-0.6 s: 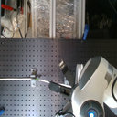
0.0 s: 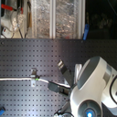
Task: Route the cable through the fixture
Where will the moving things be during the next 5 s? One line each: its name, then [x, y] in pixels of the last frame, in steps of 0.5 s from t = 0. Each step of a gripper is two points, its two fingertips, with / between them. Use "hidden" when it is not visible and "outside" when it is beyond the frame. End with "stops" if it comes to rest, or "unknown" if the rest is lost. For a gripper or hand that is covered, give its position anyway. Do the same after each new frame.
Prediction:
white cable: [58, 84] [58, 84] [58, 83] [57, 80] [57, 79] [57, 80] [57, 82] [57, 82] stops
robot's right gripper: [73, 53]/[73, 51] [74, 52]/[74, 51] [72, 51]/[72, 50] [66, 48]/[66, 47] [62, 47]/[62, 46] [61, 49]/[61, 47] [60, 51]/[60, 50] [58, 49]/[58, 48] [57, 48]/[57, 47] [57, 49]/[57, 48] [56, 50]/[56, 49]

